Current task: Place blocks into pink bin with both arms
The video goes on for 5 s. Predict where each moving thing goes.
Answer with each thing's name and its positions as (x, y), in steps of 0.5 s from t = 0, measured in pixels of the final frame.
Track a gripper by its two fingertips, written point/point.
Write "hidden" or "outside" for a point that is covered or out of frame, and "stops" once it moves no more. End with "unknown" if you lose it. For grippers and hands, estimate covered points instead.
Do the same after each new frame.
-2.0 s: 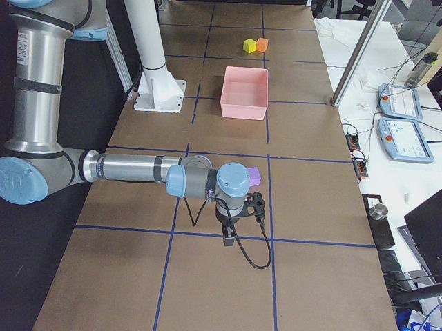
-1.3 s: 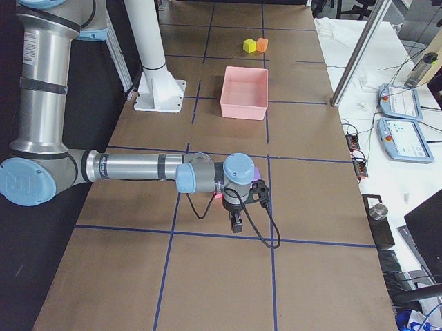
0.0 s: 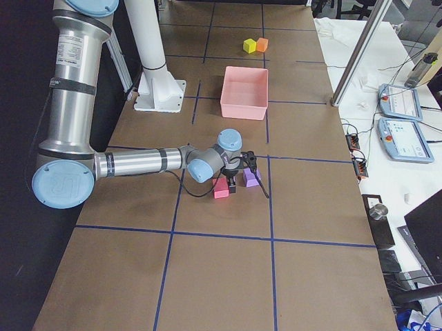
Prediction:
red block: (221, 188) (221, 189) (223, 178) (229, 143) (236, 107) (241, 85) (245, 90) stops
robot's left gripper: outside outside outside outside outside outside outside (260, 1)/(256, 7) (263, 28)/(259, 33) (262, 41)/(259, 47) (262, 45)/(259, 50)
robot's right gripper: (226, 174)/(229, 192) (219, 181)/(222, 198) (219, 181)/(221, 193) (230, 144)/(231, 155) (240, 97)/(239, 106) (241, 76)/(238, 87) (244, 77)/(241, 89) (253, 91)/(253, 104) (262, 115)/(266, 130) (257, 141)/(265, 158) (256, 145)/(264, 161)

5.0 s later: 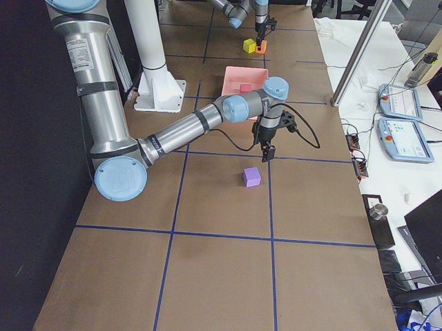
purple block: (251, 177) (251, 177) (251, 177) (251, 177) (251, 177) (251, 177) (251, 177) (252, 173) (253, 157) (255, 141) (246, 119)
orange block: (261, 46) (264, 46) (267, 42) (260, 57) (249, 81) (238, 104) (238, 104) (238, 104) hidden hidden hidden
robot's left gripper: (262, 45)/(259, 50) (266, 44)/(264, 48) (267, 40)/(268, 45) (253, 56)/(255, 60) (244, 73)/(247, 80) (244, 75)/(247, 82) (243, 75)/(247, 83) (243, 75)/(247, 82) (243, 74)/(247, 82) (241, 66)/(242, 74) (249, 50)/(246, 58)
robot's right gripper: (256, 145)/(264, 161) (253, 151)/(262, 168) (247, 165)/(258, 182) (245, 168)/(256, 186) (246, 167)/(257, 184) (251, 159)/(260, 176) (251, 163)/(259, 179) (246, 172)/(253, 187) (248, 168)/(253, 178) (253, 139)/(255, 149) (250, 106)/(250, 114)

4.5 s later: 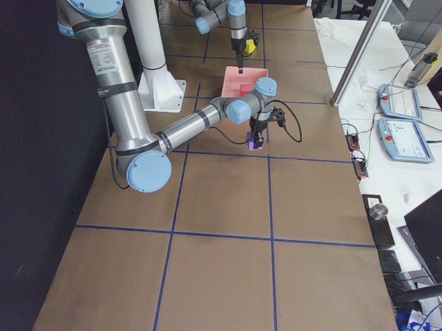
purple block: (255, 141) (246, 119) (237, 97) (232, 84) (232, 88) (233, 92) stops
robot's left gripper: (241, 66)/(242, 74) (249, 50)/(246, 58) (259, 34)/(254, 41) (262, 24)/(255, 31) (262, 26)/(254, 32) (264, 31)/(254, 36) (260, 33)/(251, 38) (255, 38)/(247, 43) (252, 43)/(244, 47) (251, 46)/(244, 49) (254, 45)/(250, 48)
robot's right gripper: (253, 139)/(255, 149) (250, 106)/(250, 114) (238, 84)/(236, 92) (230, 79)/(227, 88) (232, 78)/(229, 89) (232, 81)/(229, 93) (232, 83)/(229, 94) (232, 85)/(229, 96) (232, 87)/(229, 98) (232, 86)/(229, 97) (237, 84)/(236, 95)

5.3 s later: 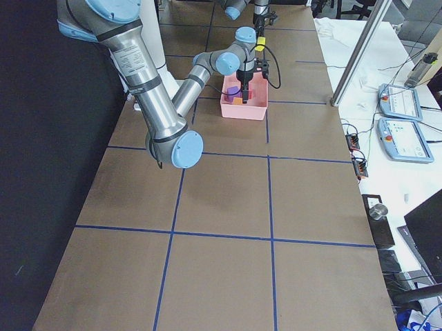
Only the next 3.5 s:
yellow block: (259, 43) (255, 51) (253, 59) (250, 69) (248, 78) stops
robot's left gripper: (258, 44)/(255, 47) (257, 47)/(256, 50) (248, 62)/(248, 68) (248, 57)/(246, 65) (257, 40)/(253, 48) (266, 16)/(261, 23) outside/(254, 4) outside/(242, 1)
robot's right gripper: (243, 89)/(244, 102) (250, 109)/(255, 122) (249, 129)/(257, 144) (247, 142)/(255, 158) (233, 173)/(244, 191) (211, 205)/(220, 227) (208, 209)/(215, 233) (210, 208)/(217, 232)

